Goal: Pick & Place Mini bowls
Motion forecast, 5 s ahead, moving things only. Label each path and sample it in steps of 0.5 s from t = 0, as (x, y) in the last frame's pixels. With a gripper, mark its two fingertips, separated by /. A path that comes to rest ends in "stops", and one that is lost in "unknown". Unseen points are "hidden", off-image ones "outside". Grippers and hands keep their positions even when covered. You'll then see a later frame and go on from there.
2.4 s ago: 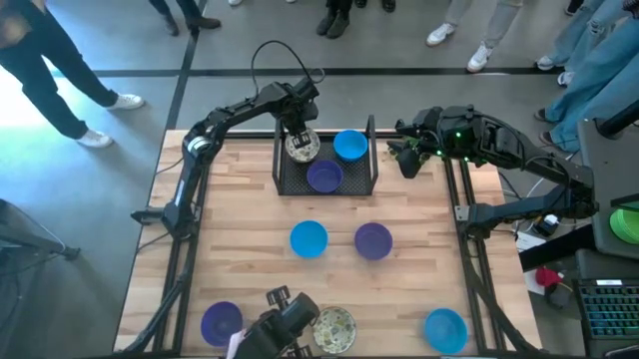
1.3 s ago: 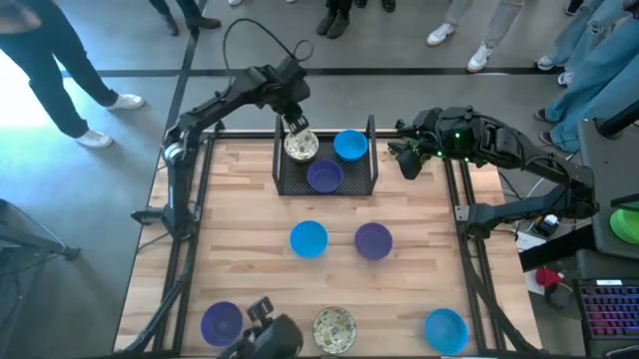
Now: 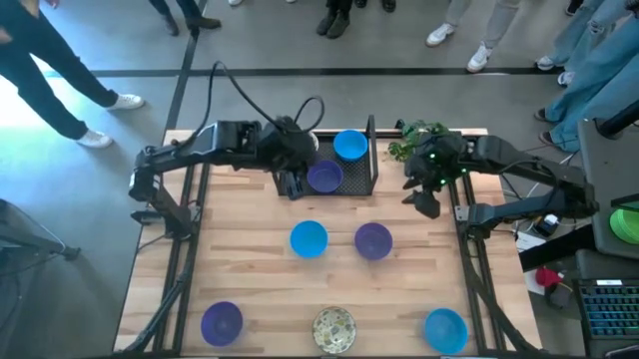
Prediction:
purple mini bowl: (373, 241) (373, 241) (373, 241) (377, 237) (383, 235) (382, 216) (375, 187) (366, 167) (363, 161) (361, 159) (359, 157)
robot's left gripper: (312, 157)/(313, 163) (311, 162)/(313, 167) (311, 162)/(312, 167) (311, 162)/(312, 167) (311, 162)/(312, 167) (311, 160)/(313, 165) (326, 151)/(328, 156) (341, 147)/(343, 153) (345, 147)/(347, 152) (343, 144)/(346, 148) (342, 141)/(345, 144)
robot's right gripper: (402, 203)/(403, 190) (391, 219)/(392, 208) (383, 227)/(384, 217) (382, 234)/(383, 224) (382, 229)/(382, 229) (385, 207)/(385, 207) (378, 166)/(378, 166) (372, 142)/(372, 142) (370, 141)/(371, 141) stops

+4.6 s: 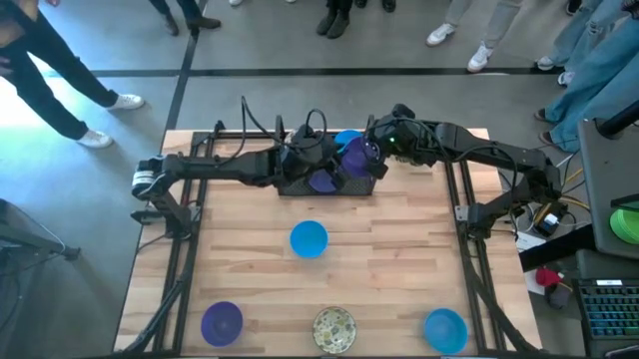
purple mini bowl: (360, 159) (358, 157) (356, 156) (350, 152) (327, 156) (323, 165) (324, 171) (324, 175) stops
robot's left gripper: (342, 143)/(346, 146) (342, 141)/(345, 144) (342, 142)/(342, 142) (333, 135)/(333, 135) (320, 138)/(320, 138) (316, 145)/(316, 145) (319, 152)/(319, 152) (320, 159)/(320, 159) (320, 158)/(321, 160) (322, 151)/(323, 156) (313, 173)/(314, 179)

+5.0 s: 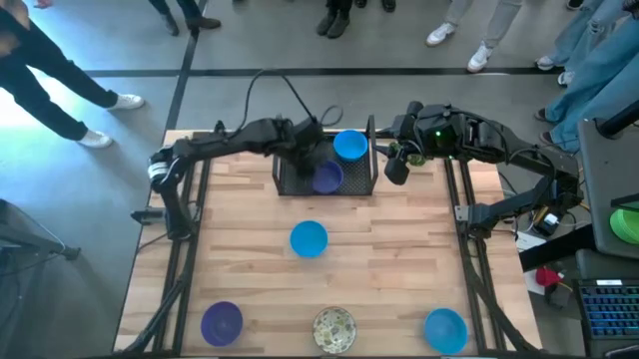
blue mini bowl: (309, 239) (309, 239) (309, 239) (309, 239) (308, 242) (309, 240) (321, 208) (327, 160) (338, 142) (345, 139) (347, 141)
robot's left gripper: (314, 170)/(314, 175) (309, 210)/(308, 216) (302, 221)/(303, 227) (300, 220)/(301, 226) (301, 225)/(301, 227) (308, 227)/(308, 227) (319, 191)/(319, 191) (320, 146)/(320, 146) (331, 131)/(331, 131) (337, 127)/(337, 127) (337, 128)/(337, 128)
robot's right gripper: (373, 147)/(378, 135) (373, 160)/(375, 147) (377, 166)/(378, 153) (382, 175)/(382, 162) stops

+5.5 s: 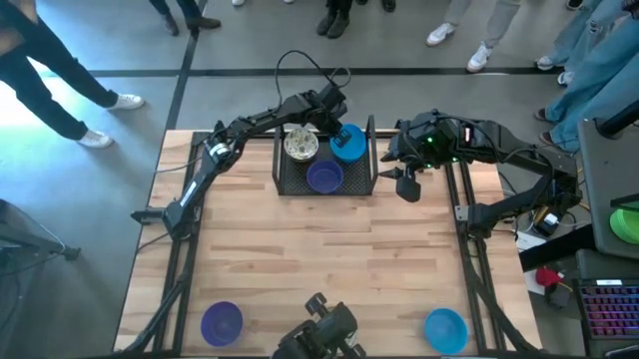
robot's left gripper: (338, 130)/(338, 130) (337, 125)/(340, 129) (340, 124)/(343, 127) (339, 123)/(343, 126) (339, 123)/(342, 126) (338, 122)/(341, 126) (323, 114)/(326, 119) (296, 156)/(299, 162) (274, 218)/(275, 225) (256, 252)/(255, 259) (231, 278)/(228, 285)
robot's right gripper: (380, 174)/(381, 163) (380, 174)/(381, 163) (380, 175)/(381, 163) (380, 175)/(381, 163) (380, 175)/(381, 163) (380, 175)/(381, 163) (381, 175)/(382, 163) (385, 178)/(385, 166) (385, 181)/(384, 169) (385, 191)/(382, 179) (383, 193)/(381, 182)

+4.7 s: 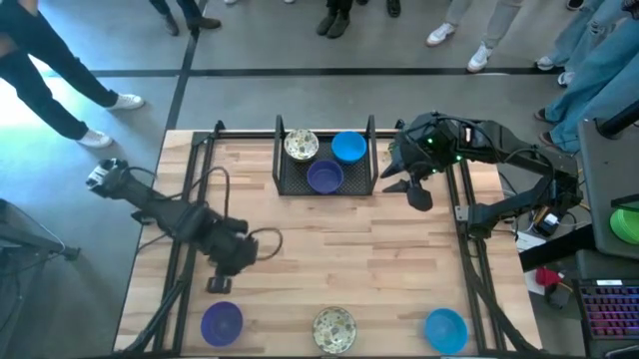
purple mini bowl: (222, 324) (222, 324) (222, 324) (222, 324) (222, 324) (222, 324) (227, 323) (236, 321) (263, 252) (295, 168) (306, 159)
robot's left gripper: (242, 265)/(240, 272) (230, 282)/(227, 290) (228, 292)/(224, 299) (227, 297)/(223, 304) (229, 300)/(225, 307) (231, 302)/(228, 308) (227, 306)/(227, 307) (235, 311)/(235, 311) (262, 235)/(262, 235) (277, 155)/(277, 155) (291, 134)/(291, 134)
robot's right gripper: (384, 191)/(381, 179) (385, 200)/(382, 189) (385, 200)/(381, 189) (385, 200)/(381, 189) (385, 200)/(381, 189) (385, 200)/(381, 189) (385, 200)/(381, 189) (385, 200)/(381, 189) (384, 198)/(380, 186) (362, 165)/(363, 152) (342, 145)/(346, 131)

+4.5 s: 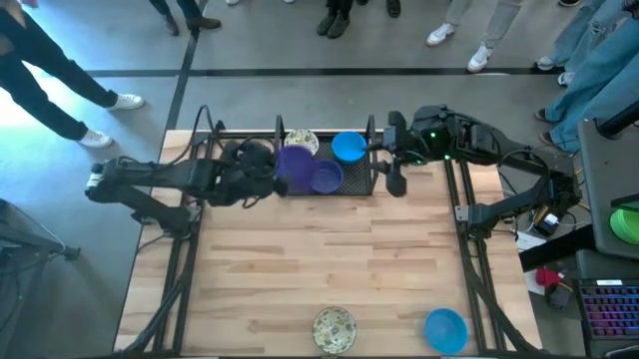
purple mini bowl: (295, 168) (306, 159) (317, 151) (326, 145) (328, 150) (329, 157) (328, 163) (327, 169) stops
robot's left gripper: (277, 155)/(277, 155) (291, 134)/(291, 134) (304, 135)/(304, 135) (307, 137)/(307, 137) (309, 138)/(311, 140) (299, 135)/(308, 141) (290, 134)/(298, 140) stops
robot's right gripper: (362, 165)/(363, 152) (342, 145)/(346, 131) (340, 146)/(345, 134) (336, 138)/(339, 133) (339, 133)/(339, 133) (343, 136)/(343, 136) (342, 140)/(342, 140) (331, 155)/(332, 154) (329, 163)/(329, 163) stops

